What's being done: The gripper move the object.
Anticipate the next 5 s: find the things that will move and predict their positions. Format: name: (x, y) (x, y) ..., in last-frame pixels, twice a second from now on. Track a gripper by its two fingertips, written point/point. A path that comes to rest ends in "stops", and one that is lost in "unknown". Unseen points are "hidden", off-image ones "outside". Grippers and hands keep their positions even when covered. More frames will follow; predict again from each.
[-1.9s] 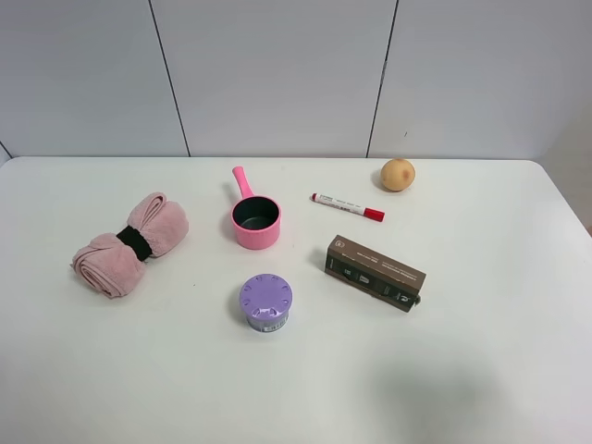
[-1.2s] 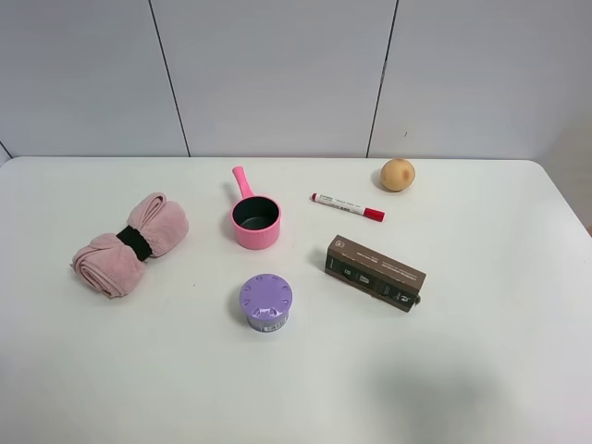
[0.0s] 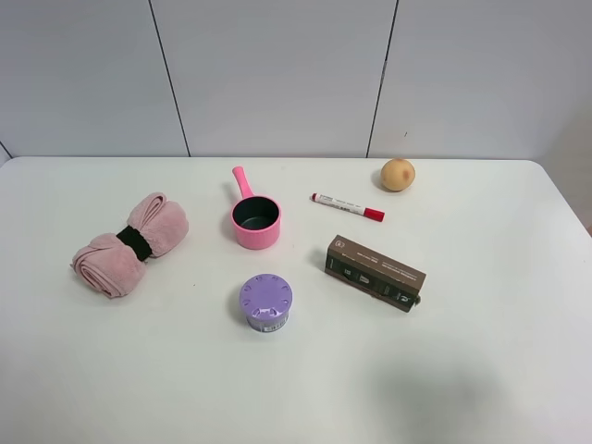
rolled pink towel with black band: (130, 244) (130, 244) (130, 244) (130, 244) (130, 244) (130, 244) (130, 244) (129, 243) (160, 198) (263, 235) (329, 286)
black robot gripper: outside outside outside (96, 201)/(103, 188) (124, 220)/(126, 203) (140, 244)/(139, 221) (153, 263)/(140, 236) (148, 260)/(136, 240) (174, 225)/(164, 198) (257, 285)/(253, 242) (323, 334)/(320, 288)

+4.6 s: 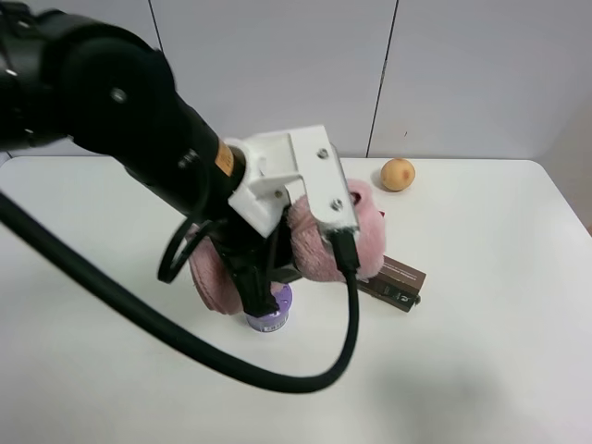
rolled pink towel with black band: (286, 246) (340, 296) (359, 327) (381, 343) (392, 347) (393, 347) (393, 348) (394, 357) (395, 362) stops
black robot gripper: (276, 301)/(273, 254) (334, 343)/(332, 297) (356, 364)/(353, 321) (379, 376)/(377, 336) (390, 377)/(390, 339) (390, 377)/(391, 339) (390, 380)/(392, 337) (394, 389)/(397, 336) (404, 371)/(421, 329) (302, 224)/(319, 206) (135, 86)/(144, 74)

